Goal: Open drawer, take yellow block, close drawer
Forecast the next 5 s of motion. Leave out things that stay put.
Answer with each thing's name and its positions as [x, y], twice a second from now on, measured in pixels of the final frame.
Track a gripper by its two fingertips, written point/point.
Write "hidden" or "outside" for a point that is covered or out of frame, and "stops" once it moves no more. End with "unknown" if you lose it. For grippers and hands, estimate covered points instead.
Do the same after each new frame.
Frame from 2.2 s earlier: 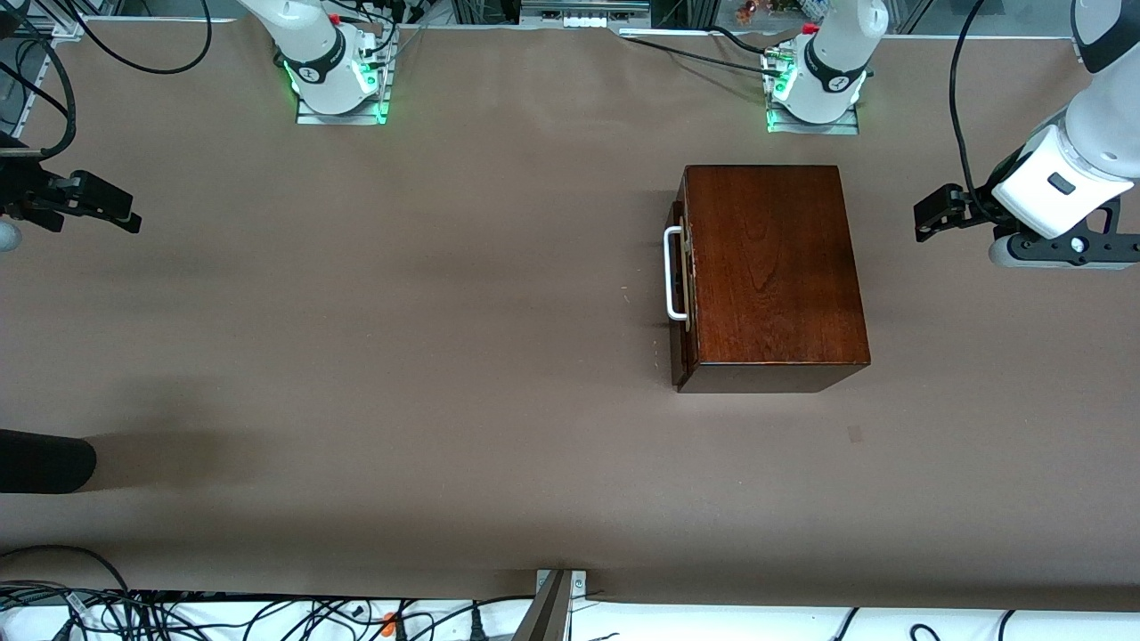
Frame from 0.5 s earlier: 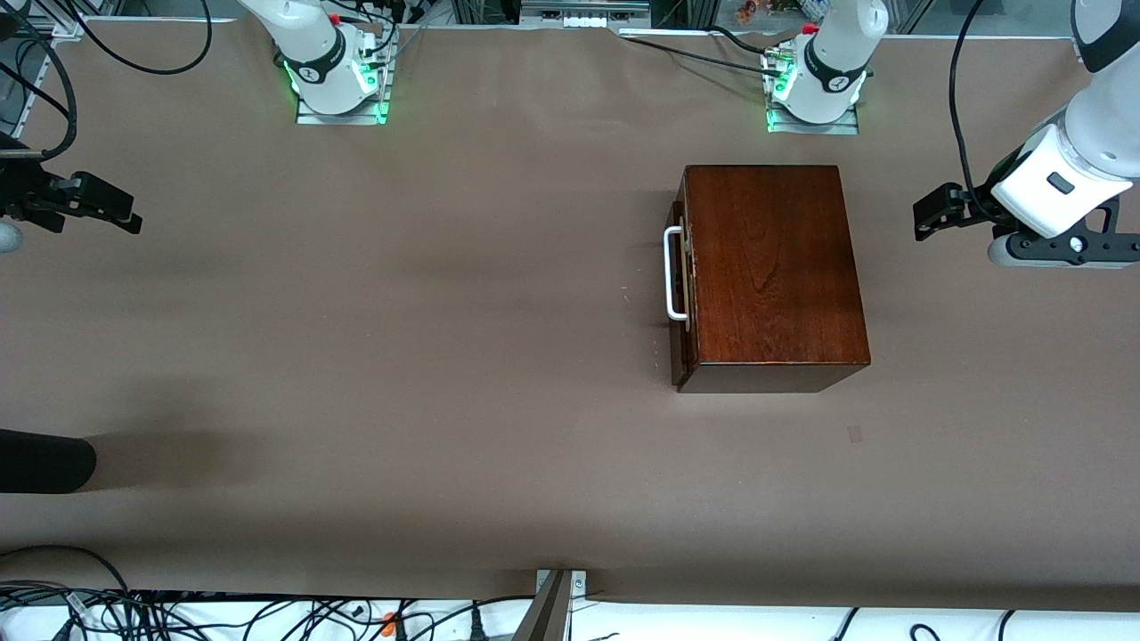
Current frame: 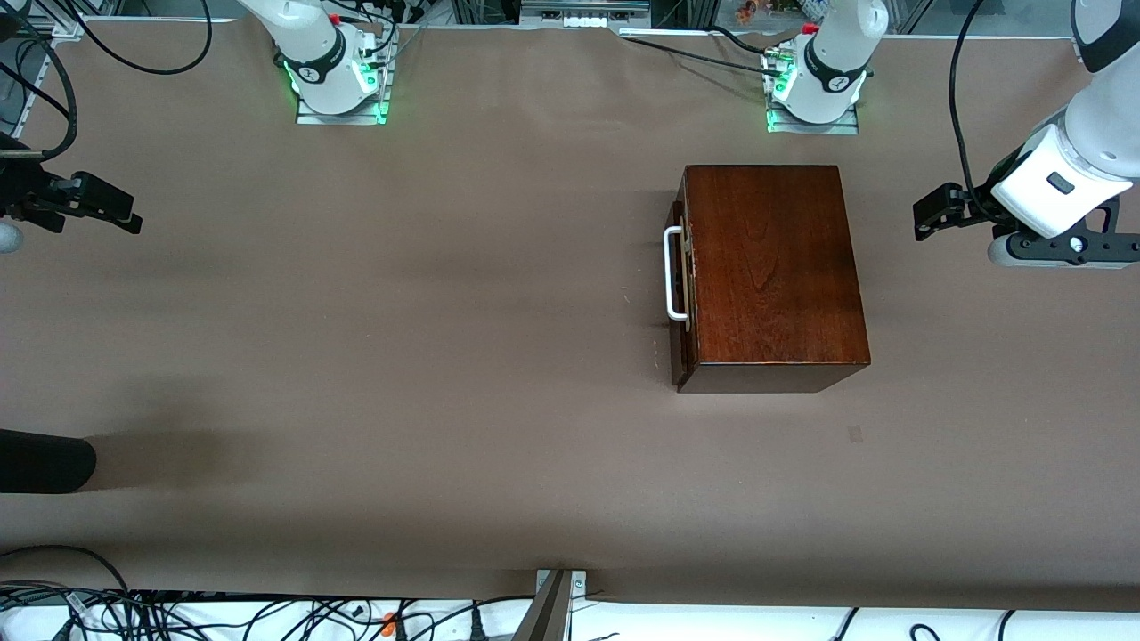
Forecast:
robot's left gripper: [919, 233]/[992, 235] [919, 233]/[992, 235] [918, 233]/[991, 235] [814, 209]/[883, 222] [665, 198]/[724, 211] [612, 217]/[666, 223] [615, 242]/[665, 246] [619, 257]/[669, 260] [623, 270]/[673, 273] stops

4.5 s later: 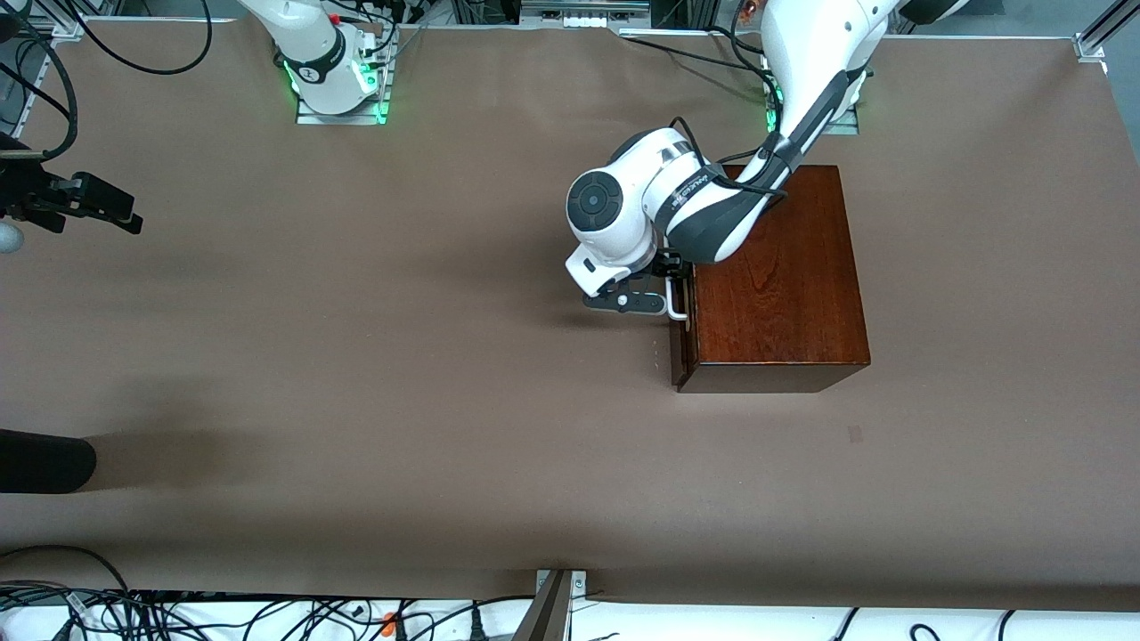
wooden drawer with white handle: [755, 274] [753, 274] [745, 274] [732, 274] [721, 274] [711, 274] [706, 274] [701, 274] [691, 274] [682, 274] [677, 274]
yellow block: hidden hidden hidden [702, 253] [696, 253] [688, 253] [683, 253] [678, 253] [669, 253] [659, 253] [653, 253]
robot's left gripper: [623, 272]/[672, 275] [623, 274]/[672, 277] [609, 268]/[658, 269] [594, 266]/[642, 266] [587, 267]/[636, 266] [575, 267]/[624, 266] [571, 267]/[619, 266] [565, 267]/[613, 266] [555, 264]/[604, 264] [546, 263]/[594, 263] [541, 264]/[590, 264]

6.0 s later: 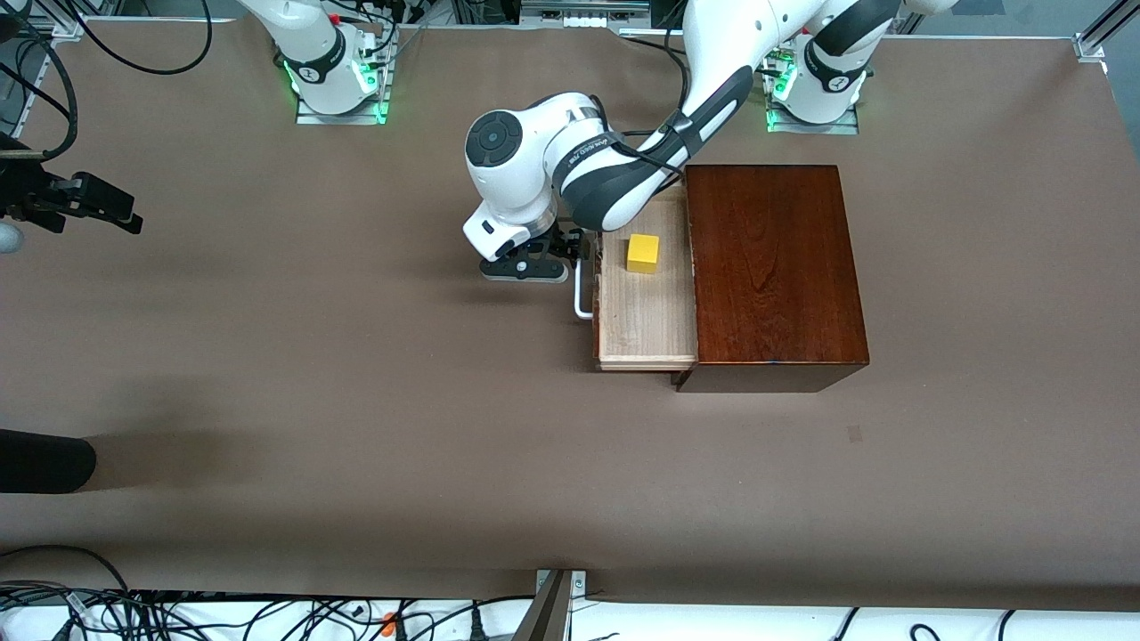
robot's left gripper: [523, 260]/[572, 262] [535, 256]/[585, 258] [545, 228]/[603, 228] [673, 245]/[742, 236] [870, 235]/[945, 234] [924, 224]/[998, 226] [930, 212]/[1005, 214] [942, 208]/[1017, 211] [952, 222]/[1025, 225] [966, 227]/[1040, 232] [973, 227]/[1048, 232]
robot's right gripper: [65, 226]/[136, 227] [65, 226]/[136, 227] [65, 226]/[136, 227] [65, 226]/[136, 227] [161, 216]/[232, 216] [336, 189]/[393, 211] [522, 168]/[551, 213] [616, 169]/[618, 217] [633, 200]/[631, 247] [642, 217]/[641, 261] [642, 232]/[641, 267]

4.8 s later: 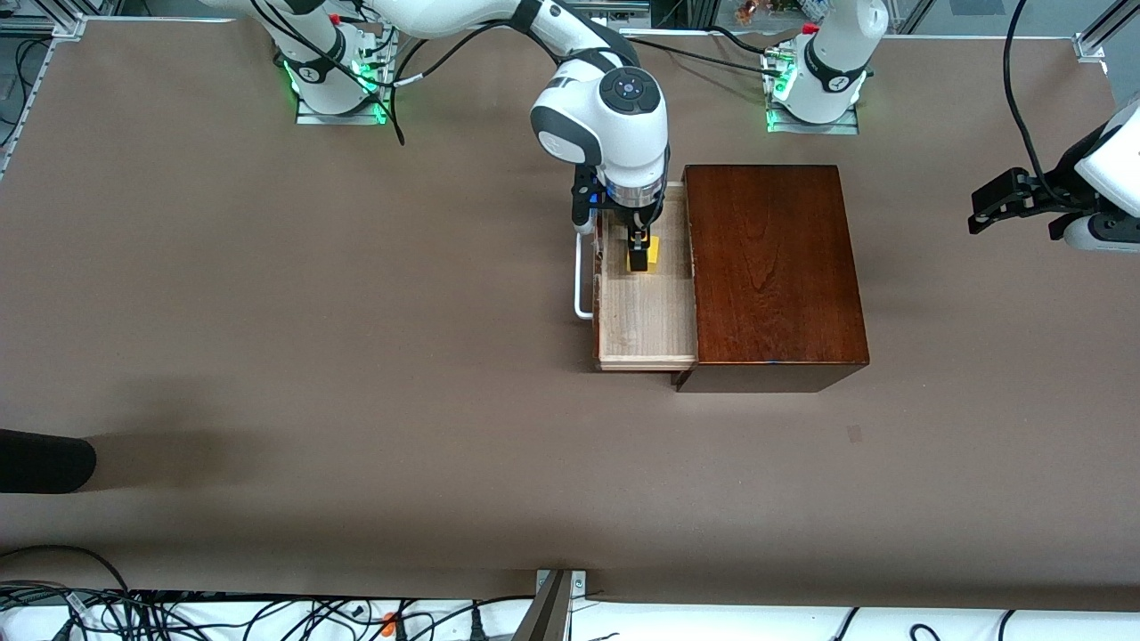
yellow block: [643, 253] [641, 252] [622, 225] [479, 241] [288, 278] [179, 290] [160, 311] [157, 342] [164, 374] [182, 382] [183, 384]
robot's left gripper: [973, 227]/[1048, 232] [973, 227]/[1048, 232] [973, 227]/[1048, 233] [973, 228]/[1048, 233] [974, 230]/[1050, 236] [969, 231]/[1045, 238] [978, 237]/[1054, 242] [983, 252]/[1058, 256] [981, 252]/[1057, 256] [967, 241]/[1048, 248] [869, 216]/[942, 234]
robot's right gripper: [643, 225]/[642, 268] [640, 239]/[639, 265] [620, 208]/[622, 238] [471, 230]/[496, 257] [265, 267]/[301, 281] [148, 289]/[184, 294] [139, 309]/[168, 310] [143, 340]/[170, 339] [148, 381]/[177, 378] [166, 385]/[194, 382] [137, 386]/[186, 384]

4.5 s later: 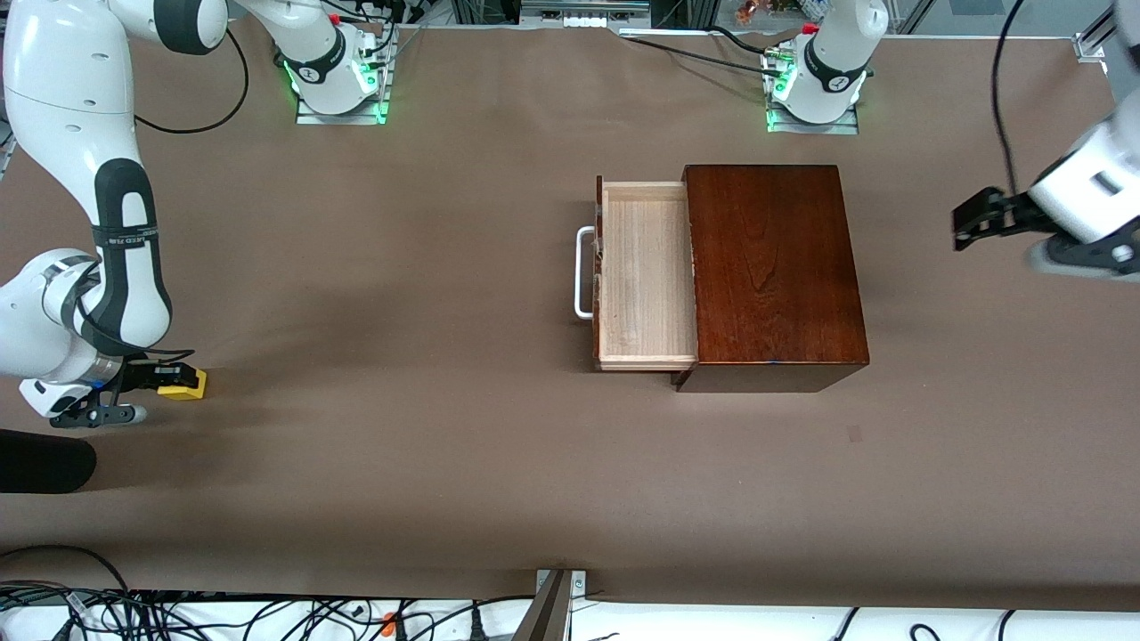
wooden drawer with white handle: [666, 274] [666, 274] [666, 274] [666, 274] [666, 274] [666, 274] [668, 275] [673, 276] [679, 276] [689, 276] [699, 276]
robot's left gripper: [958, 244]/[1038, 252] [855, 212]/[927, 230] [683, 196]/[750, 203] [572, 214]/[627, 213] [555, 251]/[571, 251] [575, 276]/[575, 276] [583, 284]/[583, 284] [592, 293]/[592, 293] [596, 295]/[596, 295] [605, 294]/[605, 294] [628, 294]/[628, 294]
robot's right gripper: [165, 385]/[194, 383] [133, 384]/[182, 382] [75, 332]/[130, 324] [63, 282]/[125, 275] [94, 256]/[160, 251] [95, 205]/[163, 203] [90, 198]/[158, 199] [86, 196]/[154, 200] stops

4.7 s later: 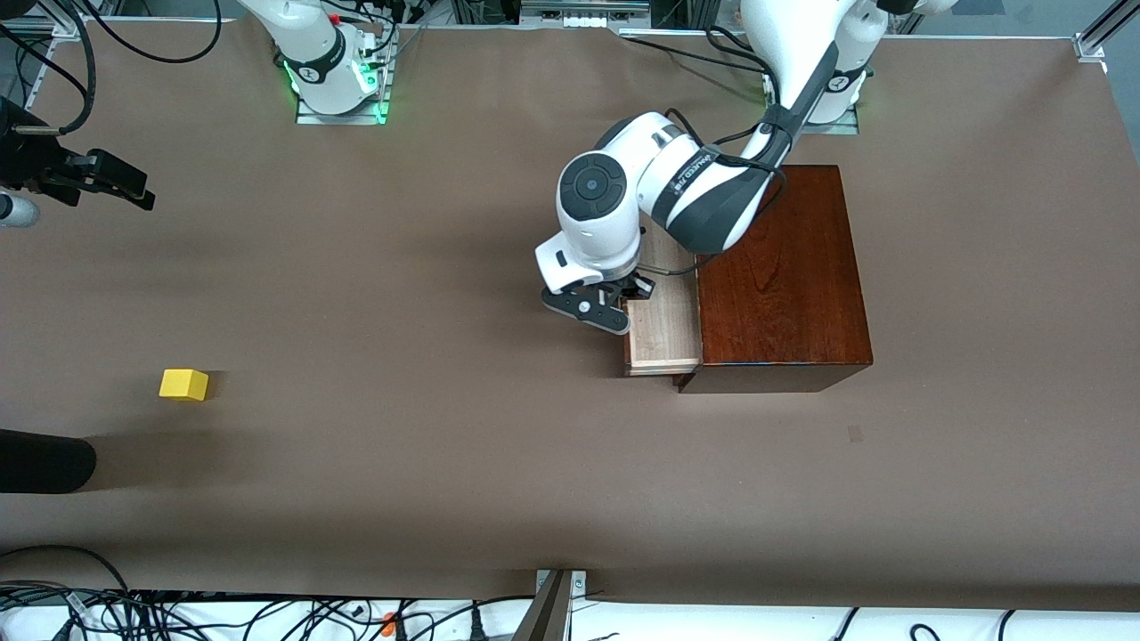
wooden drawer with white handle: [696, 276] [701, 276] [705, 276] [709, 276] [710, 276] [727, 275] [743, 275] [757, 274] stops
robot's left gripper: [615, 293]/[615, 294] [628, 294]/[628, 294] [628, 294]/[628, 294] [628, 294]/[628, 294] [626, 291]/[626, 291] [685, 320]/[686, 320] [685, 320]/[686, 320] [685, 320]/[686, 320] [677, 316]/[694, 323] [668, 313]/[680, 318] [682, 287]/[683, 288]

